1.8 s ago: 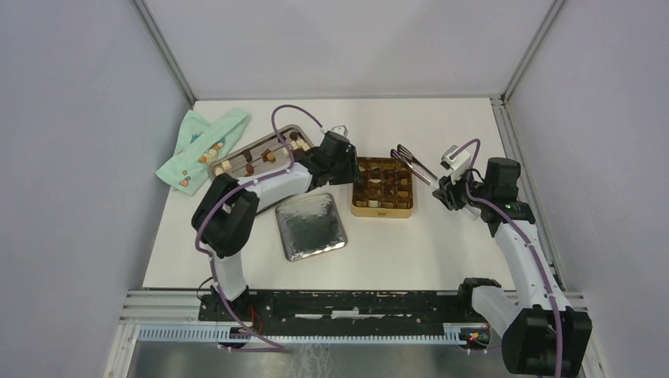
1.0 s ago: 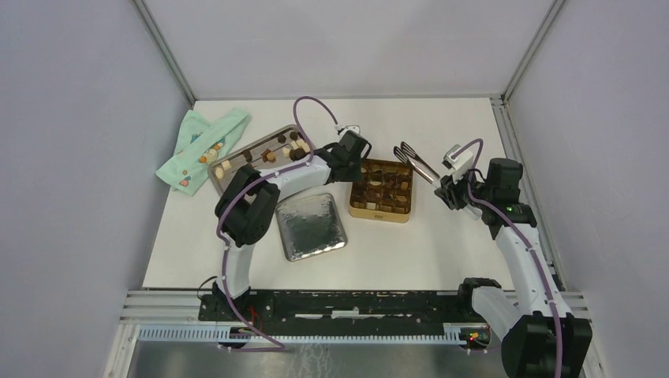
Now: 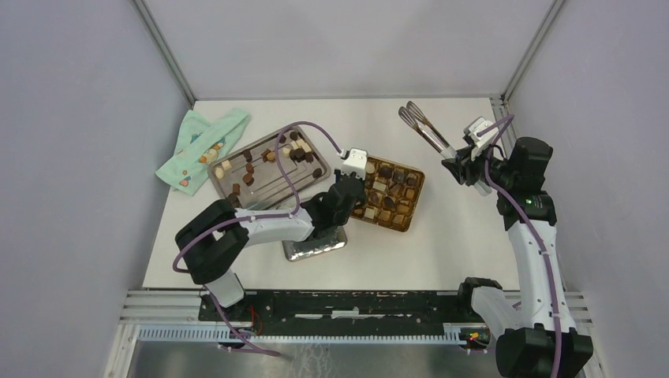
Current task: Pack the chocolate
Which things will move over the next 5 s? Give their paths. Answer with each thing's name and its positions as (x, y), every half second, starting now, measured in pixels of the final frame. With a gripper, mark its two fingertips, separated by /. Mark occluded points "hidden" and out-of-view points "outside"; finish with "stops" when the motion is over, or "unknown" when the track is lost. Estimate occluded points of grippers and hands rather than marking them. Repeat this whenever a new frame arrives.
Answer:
metal tongs: (447, 149) (447, 150) (447, 152) (446, 155) (418, 170) (348, 175) (304, 177) (293, 179) (288, 180) (286, 182) (299, 181)
robot's left gripper: (360, 174)/(360, 174) (366, 164)/(366, 164) (357, 174)/(357, 174) (357, 171)/(366, 171) (297, 136)/(323, 133) (226, 176)/(261, 174) (208, 180)/(243, 174) stops
robot's right gripper: (443, 160)/(451, 153) (443, 160)/(451, 153) (444, 160)/(452, 153) (443, 164)/(451, 157) (422, 180)/(428, 171) (353, 182)/(355, 172) (307, 182)/(308, 172) (298, 186)/(300, 177) (292, 186)/(295, 175) (288, 187)/(291, 176) (287, 184)/(290, 175)

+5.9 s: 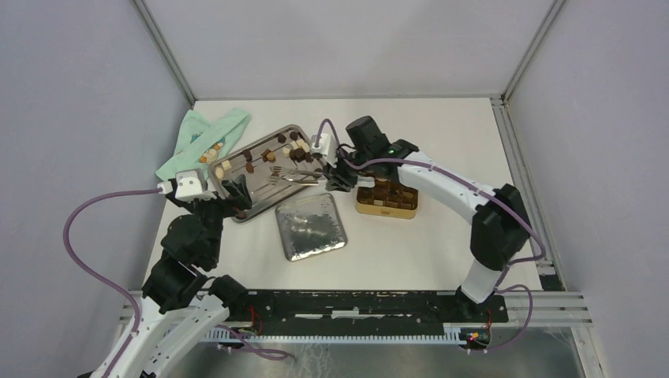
metal tongs: (323, 180) (377, 194) (431, 209) (444, 217) (443, 216) (440, 212) (413, 191) (360, 162) (344, 154) (341, 155) (339, 157)
robot's right gripper: (327, 186)/(329, 177) (394, 188)/(397, 178) (441, 213)/(447, 204) (444, 227)/(448, 217) (443, 225)/(448, 215) (442, 225)/(447, 214) (415, 202)/(419, 192) (366, 172)/(369, 162) (351, 162)/(354, 152) (349, 164)/(353, 154) (345, 165)/(349, 155)

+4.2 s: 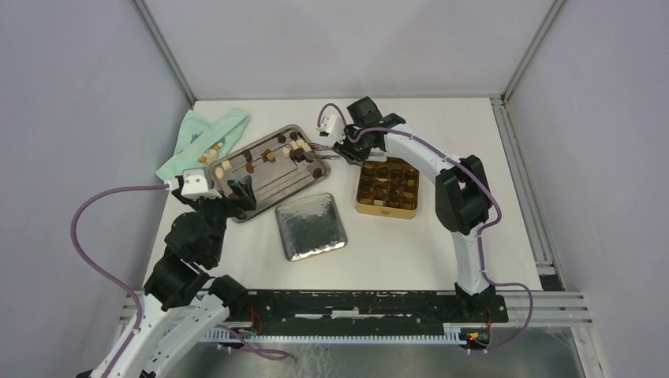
metal tongs: (343, 154) (340, 156) (339, 158) (339, 161) (341, 162) (373, 169) (416, 184) (437, 203) (448, 212) stops
dark chocolate piece: (309, 157) (309, 157) (308, 158) (306, 161) (304, 162) (331, 162) (371, 169) (395, 189) (406, 197) stops
robot's right gripper: (349, 162)/(353, 153) (347, 163)/(351, 153) (344, 167)/(347, 157) (344, 168)/(347, 160) (346, 169)/(349, 161) (365, 184)/(368, 174) (428, 192)/(433, 183) (451, 214)/(456, 205) (453, 220)/(458, 212) stops

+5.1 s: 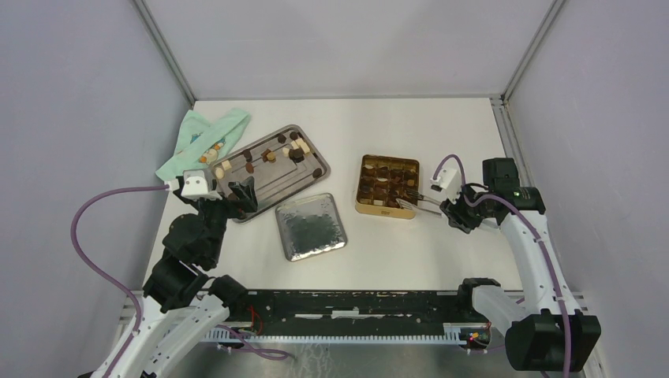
metal tongs: (447, 213) (454, 192) (476, 189) stops
robot's left gripper: (217, 179)/(252, 176) (219, 179)/(253, 176) (232, 177)/(265, 178) (241, 177)/(274, 180) (287, 188)/(313, 193) (319, 222)/(327, 221) (335, 210)/(344, 209) (338, 213)/(338, 213) (335, 217)/(339, 216) (339, 218)/(339, 218) (348, 230)/(348, 230)
robot's right gripper: (449, 223)/(456, 212) (449, 201)/(456, 193) (469, 196)/(478, 195) (468, 197)/(486, 196) (472, 180)/(500, 173) (439, 194)/(462, 178) (440, 191)/(463, 175) (440, 191)/(463, 176) (439, 193)/(461, 177) (434, 196)/(454, 178) (412, 233)/(413, 200)

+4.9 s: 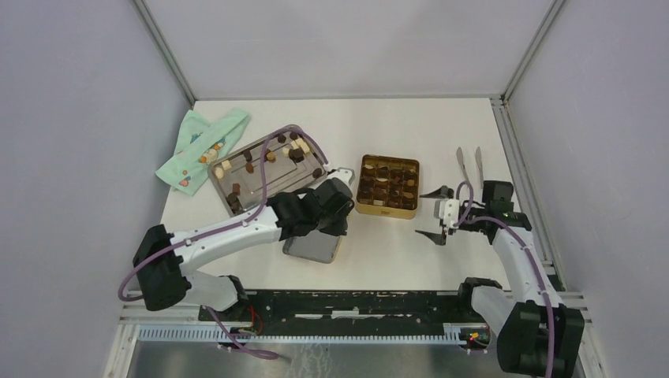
bear-print tin lid with silver underside: (316, 233) (353, 242) (373, 240) (372, 235) (379, 198) (384, 176) (385, 178) stops
robot's left gripper: (345, 226)/(345, 226) (368, 253)/(368, 253) (380, 255)/(380, 255) (368, 214)/(377, 235) (322, 174)/(350, 187) (323, 180)/(345, 181) (338, 185)/(355, 183) (349, 189)/(364, 186) (359, 187)/(373, 184) (360, 185)/(377, 184) (354, 189)/(371, 188)
robot's right gripper: (415, 229)/(418, 197) (395, 238)/(385, 211) (385, 235)/(382, 229) (391, 232)/(391, 229) (391, 196)/(392, 194) (393, 181)/(394, 181) (394, 180)/(395, 181) (402, 176)/(405, 178) (422, 173)/(429, 173) (430, 183)/(430, 182) (421, 186)/(422, 186)

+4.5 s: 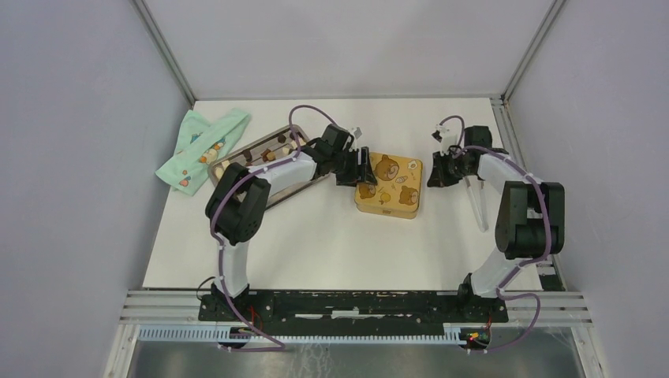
robot's left gripper: (360, 185)/(377, 184) (354, 189)/(371, 188) (354, 186)/(372, 185) (355, 178)/(377, 176) (357, 171)/(379, 169) (351, 171)/(374, 170) (345, 174)/(367, 171) (353, 181)/(366, 180) (336, 175)/(352, 174) (348, 226)/(351, 226) (359, 212)/(361, 211)
robot's right gripper: (428, 184)/(429, 183) (421, 186)/(422, 186) (413, 188)/(414, 187) (417, 189)/(418, 189) (422, 185)/(423, 184) (427, 186)/(429, 185) (418, 179)/(420, 178) (415, 182)/(417, 180) (426, 174)/(439, 162) (403, 129)/(408, 123) (402, 151)/(406, 146)

